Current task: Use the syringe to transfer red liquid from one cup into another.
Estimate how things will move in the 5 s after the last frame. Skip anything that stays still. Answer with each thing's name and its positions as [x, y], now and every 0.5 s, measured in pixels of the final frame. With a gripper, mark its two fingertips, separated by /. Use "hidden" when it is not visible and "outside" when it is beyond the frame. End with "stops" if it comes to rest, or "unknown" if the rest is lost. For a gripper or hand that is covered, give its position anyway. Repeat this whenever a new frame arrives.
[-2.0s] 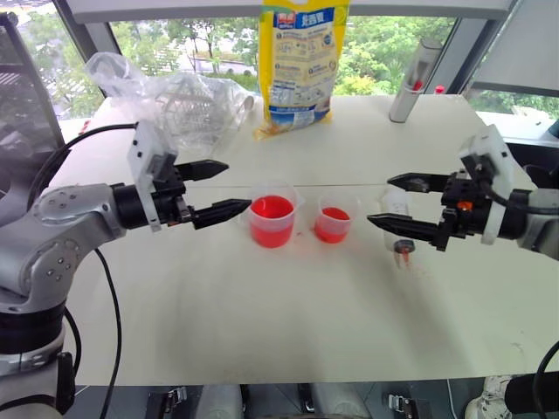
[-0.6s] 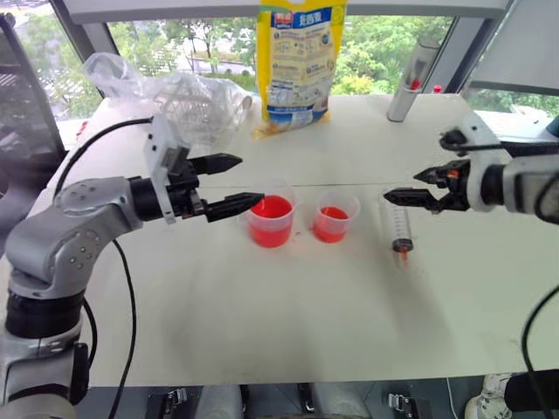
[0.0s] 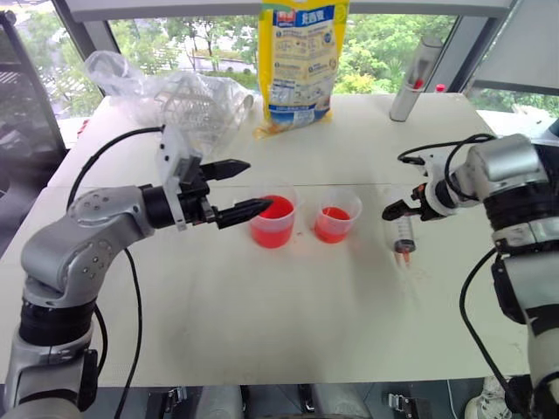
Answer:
clear plastic syringe: [398, 223] [404, 225] [397, 126] [346, 146] [295, 167] [265, 179] [265, 179] [266, 177] [269, 167] stops
left gripper: [252, 165]/[273, 201] [248, 164]/[273, 200] [237, 136]/[263, 170] [240, 126]/[265, 161] [243, 116]/[268, 153] [248, 114]/[271, 149] [268, 130]/[278, 145] [273, 132]/[277, 137] [276, 120]/[280, 126] [275, 115]/[279, 121] [274, 113]/[278, 119]
right gripper: [411, 196]/[382, 216] [394, 206]/[389, 223] [400, 117]/[378, 125] [351, 137]/[328, 147] [301, 157]/[278, 170] [272, 169]/[249, 183] [272, 169]/[248, 184] [272, 168]/[250, 183] [275, 163]/[252, 177] stops

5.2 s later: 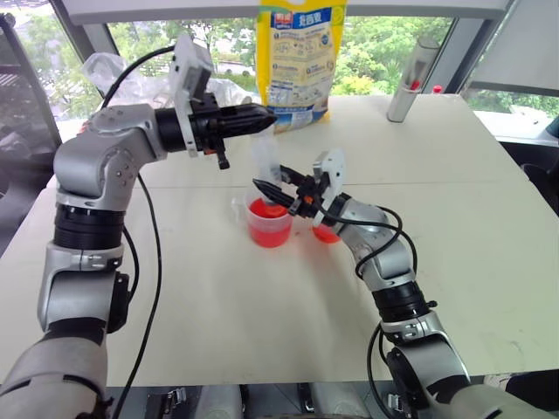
clear plastic syringe: [267, 165] [264, 162] [259, 158] [314, 112] [352, 112] [354, 150] [353, 153] [351, 153] [347, 157] [346, 162] [353, 157]
left gripper: [273, 112]/[278, 118] [247, 82]/[263, 100] [213, 44]/[245, 79] [232, 56]/[260, 90] [277, 60]/[302, 95] [334, 64]/[358, 95] [364, 78]/[380, 95] [372, 93]/[377, 99] [368, 101]/[372, 108] [364, 112]/[368, 119] [357, 107]/[367, 121]
right gripper: [275, 164]/[252, 180] [272, 161]/[250, 178] [268, 156]/[246, 175] [321, 116]/[291, 131] [359, 115]/[326, 126] [361, 149]/[333, 158] [360, 154]/[332, 162] [358, 154]/[330, 163] [354, 156]/[326, 166] [352, 159]/[324, 169] [361, 152]/[331, 162]

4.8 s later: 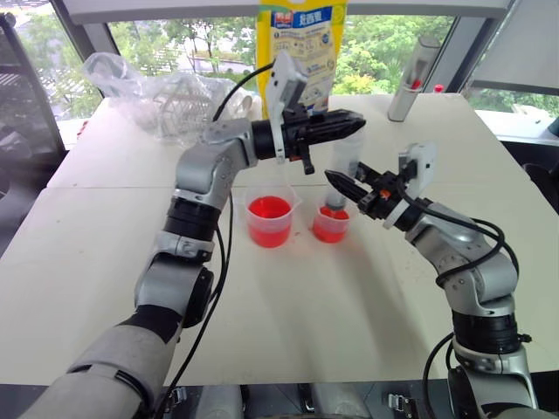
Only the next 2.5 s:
clear plastic syringe: [346, 165] [364, 144] [370, 132] [380, 117] [396, 164] [399, 230]
left gripper: [362, 116]/[366, 122] [348, 93]/[369, 120] [305, 113]/[327, 144] [262, 147]/[281, 180] [258, 160]/[277, 195] [258, 167]/[279, 203]
right gripper: [353, 161]/[324, 171] [373, 139]/[342, 148] [378, 127]/[348, 136] [386, 111]/[359, 122] [398, 152]/[378, 165] [395, 210]/[383, 229]

